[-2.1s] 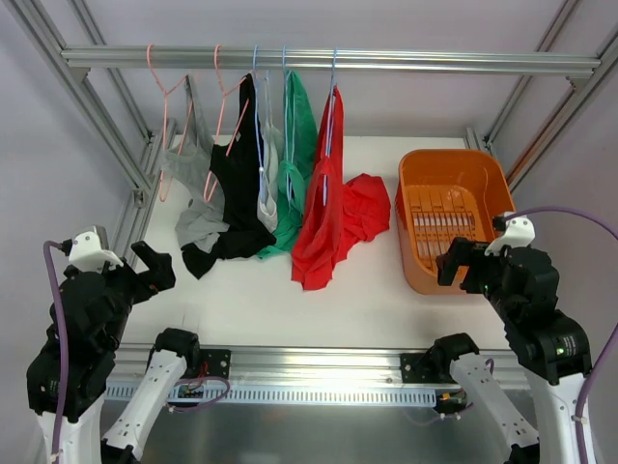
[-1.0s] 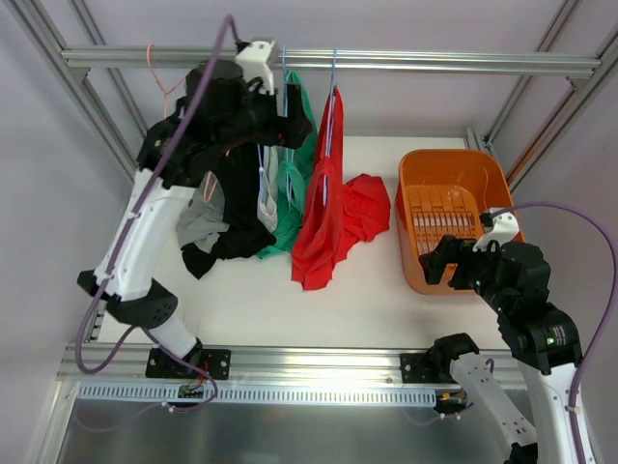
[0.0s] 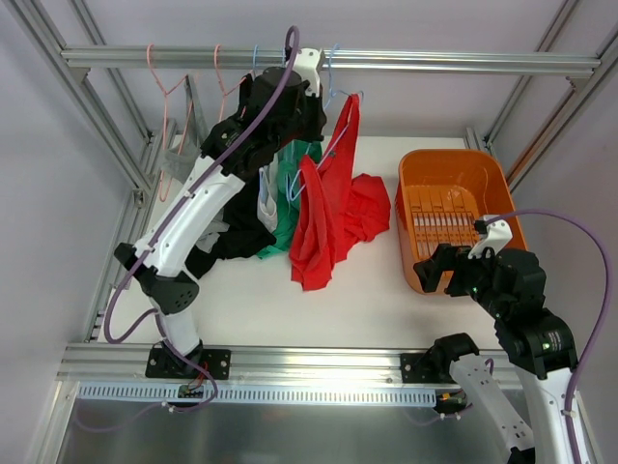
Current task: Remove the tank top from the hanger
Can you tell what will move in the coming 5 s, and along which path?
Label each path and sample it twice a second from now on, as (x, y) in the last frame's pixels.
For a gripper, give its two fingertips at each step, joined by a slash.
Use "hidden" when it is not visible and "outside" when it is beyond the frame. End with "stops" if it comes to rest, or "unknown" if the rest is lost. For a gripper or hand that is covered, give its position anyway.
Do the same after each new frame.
red tank top: (336, 207) (332, 206) (333, 205) (333, 204) (324, 211) (310, 234) (308, 244) (306, 247) (303, 258) (319, 272) (318, 272)
blue hanger: (325, 130) (326, 125) (330, 121) (326, 126) (310, 149) (287, 200) (286, 216) (279, 215) (310, 190) (410, 169) (410, 120)
robot's left gripper: (326, 118)/(327, 118) (320, 110)/(321, 110) (334, 99)/(335, 99) (326, 110)/(326, 110) (313, 144)/(314, 145) (263, 198)/(263, 198) (275, 202)/(276, 203) (263, 224)/(263, 224) (275, 169)/(275, 170) (386, 176)/(386, 177) (385, 141)/(386, 142)
robot's right gripper: (416, 264)/(451, 263) (416, 265)/(451, 263) (416, 265)/(451, 263) (412, 261)/(446, 259) (402, 257)/(433, 251) (376, 215)/(390, 204) (366, 209)/(366, 209) (420, 185)/(420, 185) (379, 251)/(379, 251) (364, 283)/(364, 283) (349, 296)/(349, 296)

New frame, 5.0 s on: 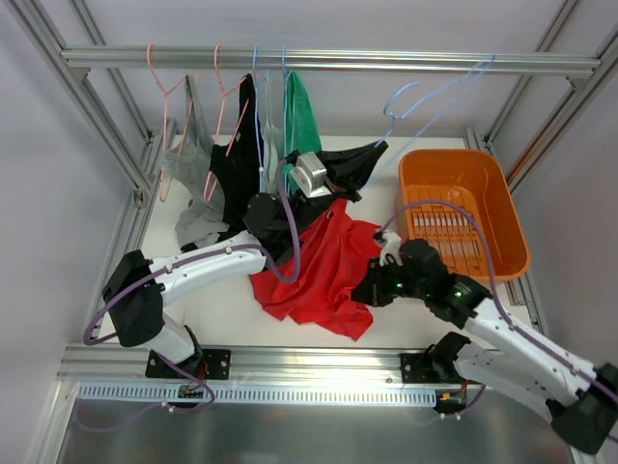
blue hanger: (410, 119) (397, 116) (349, 170) (327, 123) (325, 141) (328, 119) (337, 114) (339, 122) (337, 126) (338, 126) (345, 124)
robot's left gripper: (385, 141)/(386, 142) (379, 147)/(380, 148) (321, 186)/(322, 187) (315, 116)/(316, 116) (323, 143)/(324, 144) (326, 103)/(327, 103) (335, 109)/(336, 109) (321, 116)/(352, 119) (239, 151)/(282, 158) (196, 212)/(236, 216) (188, 241)/(228, 247)
robot's right gripper: (349, 296)/(349, 296) (347, 295)/(354, 292) (359, 277)/(391, 268) (380, 279)/(413, 271) (385, 277)/(419, 268) (387, 273)/(421, 264) (384, 274)/(419, 264) (366, 275)/(398, 263) (324, 283)/(351, 269) (304, 286)/(331, 271) (322, 281)/(323, 281)

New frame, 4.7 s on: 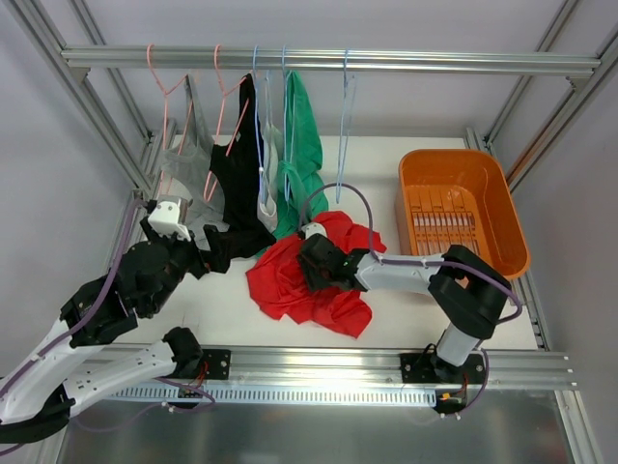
red tank top: (317, 273) (328, 265) (377, 233) (448, 187) (456, 207) (495, 198) (476, 209) (451, 233) (449, 237) stops
blue hanger: (345, 124) (345, 124) (346, 119) (360, 111) (309, 119) (305, 124) (312, 125) (303, 126) stops
robot's left gripper: (193, 230)/(233, 237) (176, 246)/(216, 249) (161, 250)/(199, 248) (150, 251)/(188, 246) (148, 253)/(186, 247) (148, 253)/(186, 247) (148, 253)/(186, 247) (152, 250)/(186, 245) (213, 182)/(256, 186) (268, 119)/(306, 126) (270, 124)/(294, 127)
robot's right gripper: (309, 282)/(321, 276) (328, 265)/(329, 265) (384, 197)/(386, 197) (484, 139)/(486, 139) (490, 171)/(492, 171) (577, 145)/(579, 146) (507, 165)/(508, 165) (460, 203)/(468, 206) (449, 197)/(482, 212) (432, 215)/(460, 222) (425, 221)/(450, 226)

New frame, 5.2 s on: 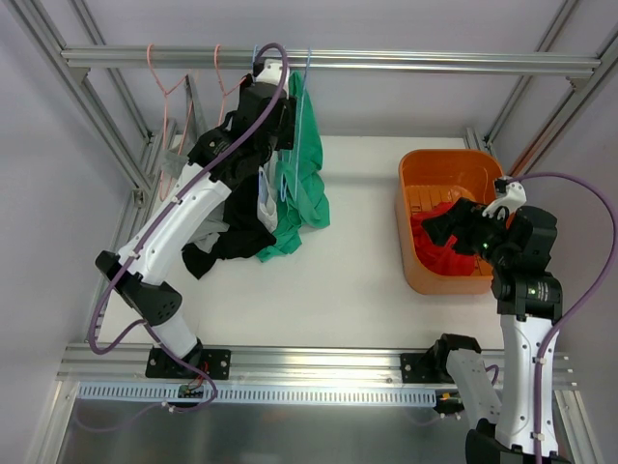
blue hanger: (301, 126) (313, 126) (306, 126) (307, 126) (310, 125) (314, 120) (307, 125) stops
green tank top: (298, 176) (298, 175) (293, 174) (289, 179) (284, 203) (286, 249) (278, 265) (282, 265) (305, 256) (323, 262) (323, 264)
blue hanger: (286, 126) (282, 124) (272, 118) (265, 137) (256, 190) (256, 254) (252, 286) (259, 281) (285, 255) (360, 190) (343, 129)
robot's left gripper: (267, 125)/(286, 127) (281, 123)/(282, 123) (271, 116)/(271, 117) (263, 141)/(264, 141) (247, 195)/(248, 195) (243, 266)/(243, 266) (245, 292)/(246, 292) (251, 289)/(251, 289) (269, 283)/(269, 284) (323, 225)/(323, 226) (344, 143)/(345, 143)
robot's right gripper: (424, 222)/(449, 226) (422, 221)/(447, 226) (421, 221)/(445, 226) (414, 223)/(437, 225) (377, 244)/(392, 232) (340, 265)/(352, 247) (310, 260)/(323, 248) (312, 244)/(312, 244) (381, 208)/(381, 208) (385, 231)/(385, 231) (374, 275)/(374, 275)

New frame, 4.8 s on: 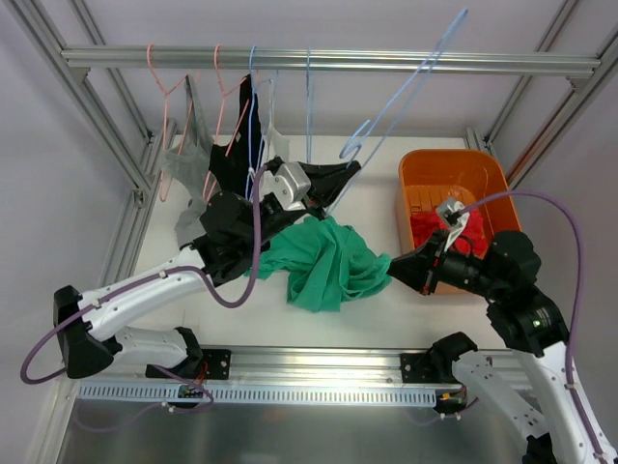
green tank top: (323, 262) (322, 269) (322, 272) (322, 272) (322, 272) (322, 272) (321, 272) (321, 272) (321, 268) (365, 225) (427, 189)
blue hanger: (380, 131) (266, 124) (230, 180) (263, 155) (282, 120) (295, 125) stops
robot's left gripper: (358, 162)/(359, 163) (294, 152)/(295, 153) (229, 215)/(230, 216) (276, 175)/(277, 175) (284, 120)/(285, 120) (297, 125)/(298, 125) (270, 131)/(304, 129) (205, 185)/(240, 196) (202, 252)/(236, 263) (180, 254)/(216, 259) (179, 253)/(216, 257)
robot's right gripper: (382, 265)/(382, 265) (356, 282)/(370, 276) (352, 278)/(378, 269) (353, 276)/(379, 267) (357, 273)/(383, 262) (357, 273)/(384, 263) (342, 276)/(367, 265) (317, 281)/(344, 267) (333, 267)/(334, 267) (371, 199)/(373, 199) (459, 138)/(461, 137)

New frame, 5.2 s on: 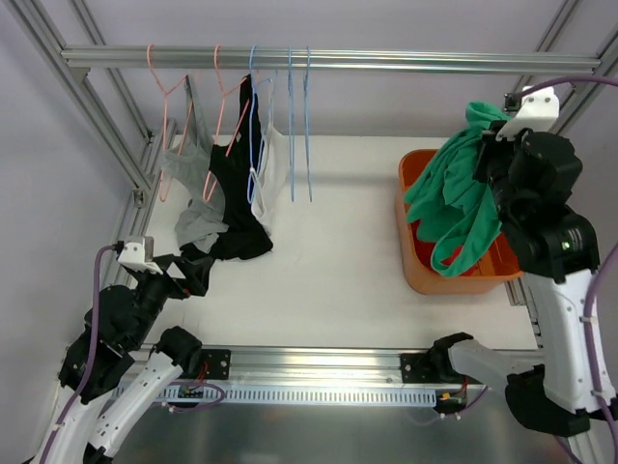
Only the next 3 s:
green tank top: (458, 193) (446, 215) stops
robot's left gripper: (173, 254)/(209, 256) (171, 254)/(207, 256) (167, 255)/(203, 255) (167, 255)/(203, 255) (169, 254)/(206, 254) (154, 254)/(193, 246) (156, 256)/(195, 247)
robot's right gripper: (486, 141)/(488, 141) (457, 189)/(458, 189) (445, 208)/(452, 211) (453, 168)/(486, 183) (419, 189)/(446, 195) (440, 247)/(481, 246) (460, 267)/(504, 271)

